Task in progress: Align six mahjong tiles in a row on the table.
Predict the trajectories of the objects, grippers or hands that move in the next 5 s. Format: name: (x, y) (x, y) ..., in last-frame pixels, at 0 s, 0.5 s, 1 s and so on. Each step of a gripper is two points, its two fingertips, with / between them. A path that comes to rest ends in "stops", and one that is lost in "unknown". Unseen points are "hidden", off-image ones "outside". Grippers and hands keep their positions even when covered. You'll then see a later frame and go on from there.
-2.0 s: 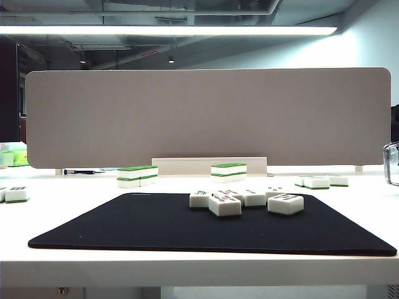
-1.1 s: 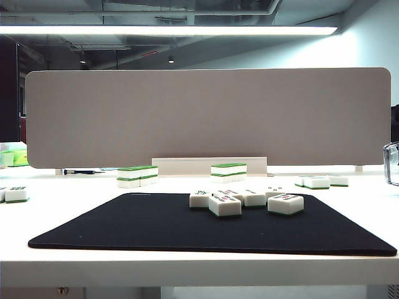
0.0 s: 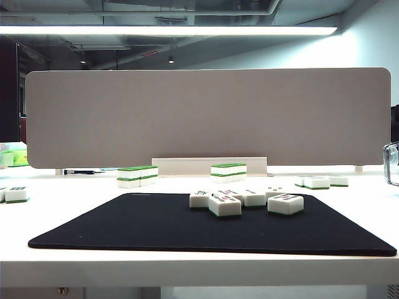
robot's left gripper: outside outside outside outside (21, 5)/(23, 4) (98, 62)/(99, 60) (147, 103)/(148, 102) (185, 126)/(190, 125) (179, 176)/(185, 180) (205, 195)/(208, 205) (197, 201)/(199, 208)

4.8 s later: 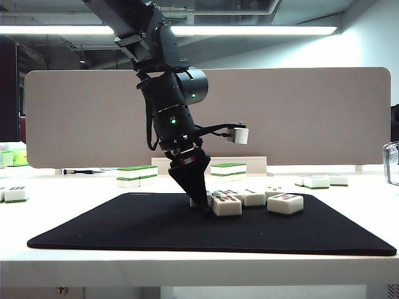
white and green mahjong tile: (201, 199) (185, 179) (165, 162) (142, 192) (141, 200) stops
white and green mahjong tile: (252, 198) (252, 198) (252, 198) (252, 198) (252, 198) (252, 198) (252, 198) (252, 198) (242, 166) (197, 177) (180, 194)
robot's left gripper: (202, 203)/(203, 210) (188, 181)/(189, 187) (165, 165)/(166, 168) (147, 190)/(143, 194) (152, 204)/(146, 208) (233, 167)/(242, 172) (246, 188)/(261, 197) (248, 194)/(256, 199) (239, 166)/(247, 169) (195, 171)/(200, 172) (178, 191)/(178, 197)

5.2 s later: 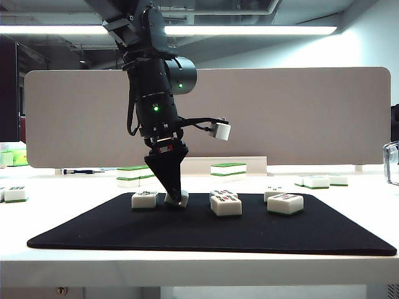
white and green mahjong tile: (176, 199) (164, 198) stops
white and green mahjong tile: (274, 195) (274, 195) (274, 195) (274, 195) (274, 195) (274, 195) (272, 194) (249, 186) (192, 161) (197, 166) (195, 190)
robot's left gripper: (178, 194)/(178, 200) (166, 195)/(166, 200) (163, 196)/(164, 203) (185, 150)/(194, 153) (253, 158)/(275, 159) (255, 184)/(284, 181) (270, 199)/(289, 198) (240, 171)/(257, 172) (175, 157)/(182, 160) (192, 164)/(209, 162) (187, 199)/(205, 197)

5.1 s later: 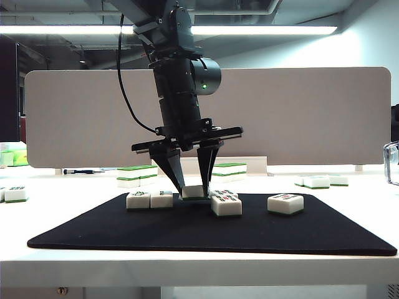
white and green mahjong tile: (194, 193) (199, 199) (199, 199) (199, 199) (199, 200) (200, 200) (200, 200) (201, 200) (196, 200) (187, 199) (183, 199)
robot's left gripper: (188, 199)/(206, 197) (191, 184)/(219, 179) (190, 176)/(196, 180) (199, 188)/(201, 194) (202, 192)/(204, 195) (197, 187)/(200, 194) (207, 186)/(213, 194) (206, 198)/(211, 206) (203, 199)/(206, 205) (185, 198)/(188, 204) (183, 198)/(187, 204)

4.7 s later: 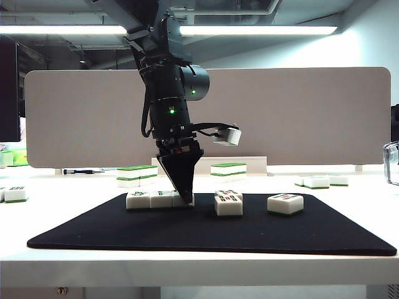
white and green mahjong tile: (228, 206) (228, 206) (228, 206) (228, 206) (228, 206) (228, 206) (218, 203) (208, 199) (205, 198) stops
robot's left gripper: (184, 198)/(188, 204) (183, 197)/(188, 203) (200, 165)/(214, 170) (224, 177)/(240, 179) (216, 201)/(231, 205) (220, 202)/(235, 205) (221, 206)/(229, 209) (205, 196)/(212, 201) (199, 194)/(205, 199) (198, 193)/(205, 199) (195, 192)/(201, 199)

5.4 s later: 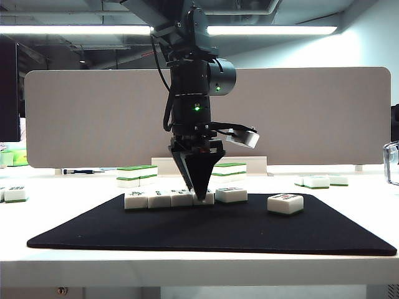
white and green mahjong tile: (231, 196) (231, 196) (231, 196) (231, 196) (231, 196) (237, 196) (245, 196) (245, 196) (245, 196) (238, 196) (226, 196)
robot's left gripper: (193, 191)/(201, 199) (210, 164)/(222, 172) (229, 179)/(247, 187) (226, 183)/(245, 189) (221, 191)/(236, 194) (232, 196)/(253, 192) (237, 169)/(257, 164) (256, 184)/(274, 182) (261, 186)/(280, 186) (249, 192)/(266, 193) (239, 196)/(257, 198)

